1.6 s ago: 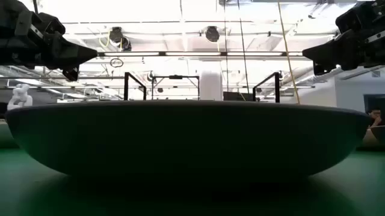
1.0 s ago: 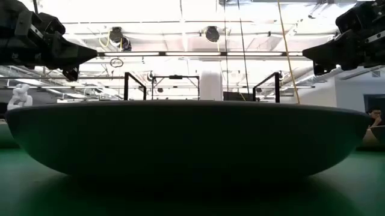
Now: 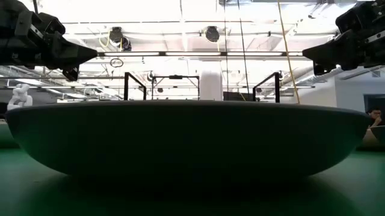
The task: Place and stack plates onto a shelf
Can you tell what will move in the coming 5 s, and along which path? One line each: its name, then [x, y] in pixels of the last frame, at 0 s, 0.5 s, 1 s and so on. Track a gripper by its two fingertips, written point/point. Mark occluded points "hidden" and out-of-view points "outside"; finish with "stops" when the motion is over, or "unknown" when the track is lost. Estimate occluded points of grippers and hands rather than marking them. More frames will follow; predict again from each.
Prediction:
robot's right gripper: [304, 61]/[304, 61] [304, 61]/[304, 61] [304, 61]/[304, 61] [304, 61]/[304, 61] [304, 61]/[304, 61] [304, 61]/[304, 61] [304, 61]/[304, 61] [304, 59]/[304, 59] [303, 54]/[303, 54] [296, 49]/[296, 49] [293, 29]/[293, 29]

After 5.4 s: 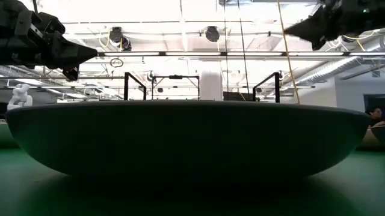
gray plate: hidden hidden hidden hidden hidden hidden hidden [239, 48] [227, 80] [231, 104] hidden
robot's right gripper: [284, 34]/[284, 34] [293, 75]/[293, 75] [294, 100]/[294, 97] [301, 122]/[301, 116] [305, 129]/[306, 123] [305, 124]/[305, 124] [292, 91]/[292, 91] [246, 42]/[246, 42] [235, 85]/[235, 85] [244, 106]/[244, 106] [240, 105]/[240, 104]

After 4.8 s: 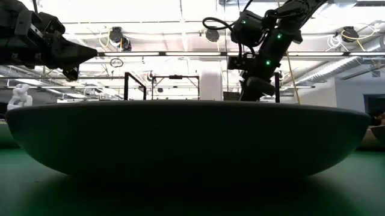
robot's left gripper: [97, 53]/[96, 53] [97, 53]/[96, 53] [97, 53]/[96, 53] [97, 53]/[96, 53] [98, 45]/[97, 44] [104, 26]/[104, 25] [99, 43]/[99, 43] [57, 65]/[57, 65] [54, 76]/[54, 75] [51, 97]/[49, 93] [37, 124]/[34, 125]
robot's right gripper: [241, 105]/[241, 105] [233, 98]/[233, 98] [230, 37]/[230, 37] [244, 12]/[243, 13] [269, 5]/[268, 6] [278, 2]/[277, 3] [278, 5]/[277, 6] stops

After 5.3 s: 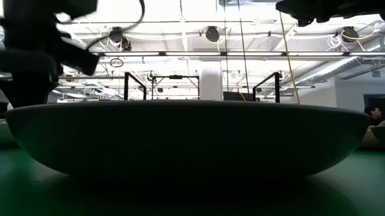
light green plate: hidden hidden [117, 51] [172, 67] [227, 84] [232, 98] [235, 104] hidden hidden hidden hidden
robot's left gripper: [38, 131]/[36, 134] [42, 133]/[42, 133] [117, 36]/[117, 36] [195, 42]/[195, 42] [220, 88]/[220, 88] [221, 94]/[220, 97] [217, 79]/[217, 86] [189, 28]/[191, 28] [150, 16]/[150, 11] [140, 31]/[139, 26] [139, 33]/[139, 28]
robot's right gripper: [278, 6]/[277, 7] [278, 6]/[277, 7] [278, 6]/[277, 7] outside outside outside outside outside/[280, 1] [279, 3]/[278, 5] [275, 27]/[273, 29] [273, 38]/[269, 42]

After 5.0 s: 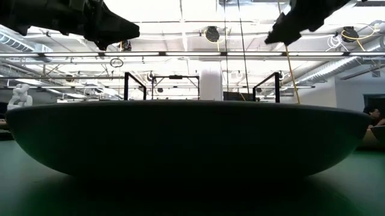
off-white plate: hidden hidden hidden hidden hidden [210, 87] [222, 67] [231, 92] hidden hidden hidden
robot's right gripper: [273, 38]/[269, 42] [279, 77]/[272, 79] [267, 93]/[258, 94] [260, 121]/[249, 116] [255, 132]/[249, 127] [239, 83]/[239, 83] [226, 65]/[226, 65] [233, 86]/[233, 86] [234, 87]/[234, 86] [231, 66]/[231, 65] [236, 31]/[236, 33]

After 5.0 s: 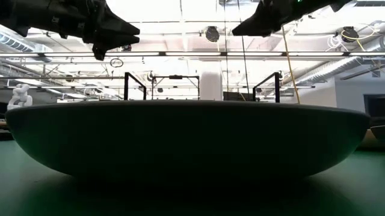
pink plate: hidden hidden hidden hidden hidden hidden hidden hidden hidden [126, 57] [188, 41]
robot's left gripper: [139, 38]/[139, 31] [132, 62]/[133, 55] [115, 112]/[115, 108] [88, 106]/[86, 110] [88, 115]/[84, 122] [89, 115]/[92, 122] [90, 124]/[92, 131] [85, 132]/[87, 137] [87, 115]/[87, 115] [134, 51]/[134, 51] [198, 49]/[198, 49]
robot's right gripper: [236, 31]/[236, 33] [240, 23]/[239, 25] [244, 27]/[242, 29] [244, 27]/[242, 29] [244, 27]/[242, 29] [244, 27]/[242, 29] [244, 27]/[242, 29] [244, 27]/[242, 29] [244, 27]/[242, 29] [247, 21]/[245, 24] outside

